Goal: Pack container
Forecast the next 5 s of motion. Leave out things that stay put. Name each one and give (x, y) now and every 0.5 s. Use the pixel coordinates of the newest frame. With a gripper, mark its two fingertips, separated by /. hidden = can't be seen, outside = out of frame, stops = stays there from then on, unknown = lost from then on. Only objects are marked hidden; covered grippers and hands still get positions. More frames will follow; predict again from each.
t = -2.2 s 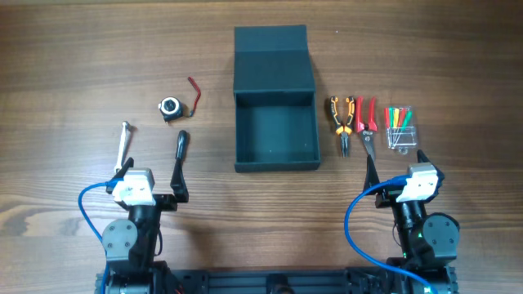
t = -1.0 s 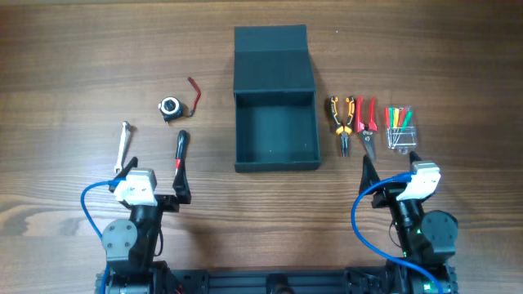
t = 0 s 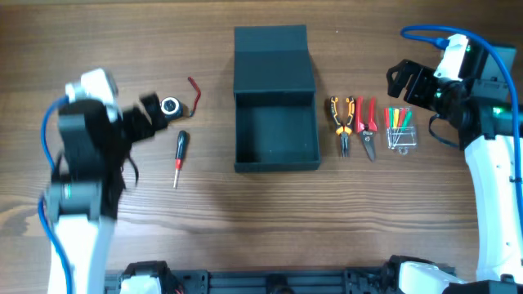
clear pack of coloured mini screwdrivers: (400, 129) (400, 129) (400, 129) (400, 129) (403, 123) (407, 114) (371, 99) (274, 78) (270, 114) (260, 133) (253, 136)
robot's right gripper: (390, 73)/(428, 86) (398, 120)/(437, 127) (395, 117)/(432, 122) (387, 124)/(424, 122) (386, 128)/(420, 128) (390, 130)/(414, 132) (376, 85)/(403, 83) (262, 90)/(287, 75) (254, 115)/(280, 110) (245, 135)/(270, 134) (237, 136)/(266, 136)

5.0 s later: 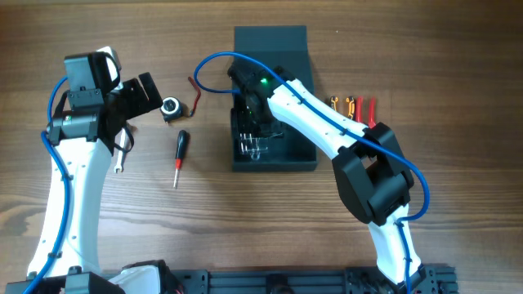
red-handled snips: (367, 127) (367, 127) (367, 127) (367, 127) (366, 127) (370, 128) (379, 113) (379, 90) (338, 83) (315, 100) (292, 116)
robot's right gripper: (237, 136)/(266, 136) (239, 134)/(270, 130) (355, 66)/(400, 70) (370, 104)/(396, 109) (364, 111)/(386, 115) (371, 119)/(382, 121) (376, 120)/(379, 121) (399, 67)/(402, 68) (320, 74)/(323, 74) (287, 98)/(291, 97) (268, 108)/(268, 105)

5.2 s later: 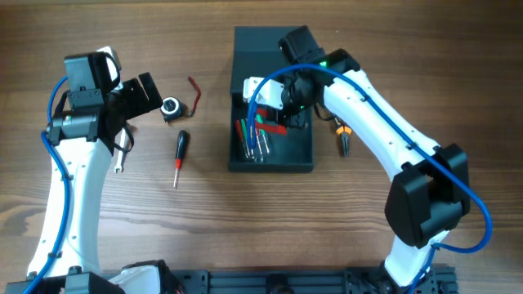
red-handled snips: (283, 123) (274, 135) (268, 146) (266, 155) (264, 162) stops
orange and black pliers: (342, 125) (342, 125) (342, 125) (342, 125) (343, 125) (345, 126) (347, 126) (328, 89) (283, 118) (269, 136) (269, 138)
robot's right gripper: (269, 118)/(269, 115) (261, 136)/(261, 133) (264, 151)/(271, 133) (285, 94)/(299, 86) (347, 96)/(364, 100) (349, 119)/(361, 122) (353, 122)/(355, 123) (344, 63)/(347, 62) (271, 114)/(272, 112) (266, 127)/(271, 121) (269, 116)/(280, 105)

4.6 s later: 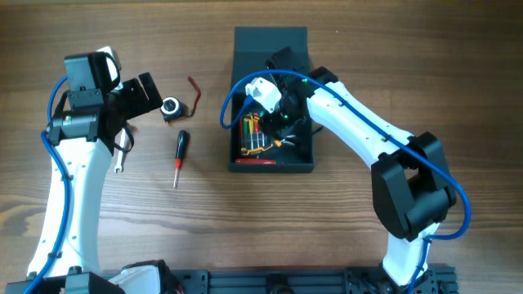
tape measure with red strap: (171, 109) (171, 109) (171, 109) (171, 109) (171, 109) (171, 109) (171, 109) (171, 109) (183, 95) (205, 67) hidden
robot's left gripper: (112, 102)/(153, 88) (112, 102)/(153, 88) (125, 105)/(163, 90) (136, 102)/(170, 93) (154, 91)/(188, 98) (158, 106)/(189, 107) (162, 109)/(188, 108) (165, 112)/(186, 111) (166, 116)/(183, 115) (233, 71)/(249, 82) (289, 102)/(294, 118)
robot's right gripper: (265, 135)/(276, 119) (276, 94)/(292, 81) (384, 67)/(417, 77) (375, 74)/(411, 86) stops

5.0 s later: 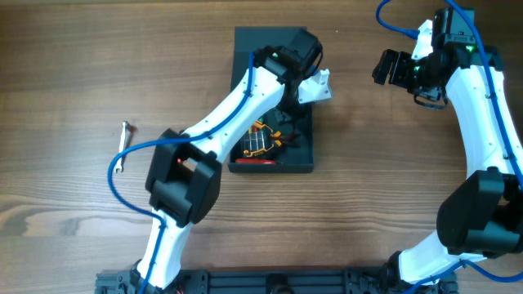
small silver wrench: (123, 147) (123, 147) (123, 147) (123, 147) (123, 147) (123, 147) (124, 154) hidden hidden hidden (263, 137)
robot's left gripper: (289, 102)/(294, 118) (280, 89)/(294, 124) (169, 92)/(210, 104) (88, 109)/(122, 103) (111, 128)/(140, 128) (124, 129)/(143, 130) (132, 134)/(133, 134) (224, 90)/(225, 91) (284, 143)/(285, 147) (285, 105)/(302, 130) (161, 92)/(191, 98)

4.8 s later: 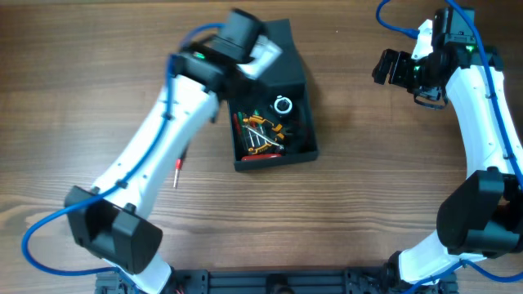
black and red screwdriver: (179, 158) (179, 158) (179, 158) (179, 147) (180, 130) (230, 131) (274, 139) (283, 145) stops
robot's left gripper: (222, 76)/(252, 98) (162, 124)/(187, 122) (176, 139)/(197, 138) (183, 141)/(190, 142) (184, 127)/(186, 128) (272, 95)/(273, 98) (286, 122)/(291, 139) (224, 76)/(247, 86) (190, 54)/(190, 54) (210, 74)/(210, 74) (228, 64)/(228, 64)
robot's right gripper: (375, 73)/(411, 86) (375, 73)/(411, 86) (375, 73)/(411, 86) (375, 73)/(411, 86) (375, 73)/(411, 86) (375, 73)/(411, 86) (375, 73)/(411, 86) (379, 47)/(415, 58) (375, 29)/(378, 31) (325, 64)/(325, 64) (299, 68)/(299, 68)

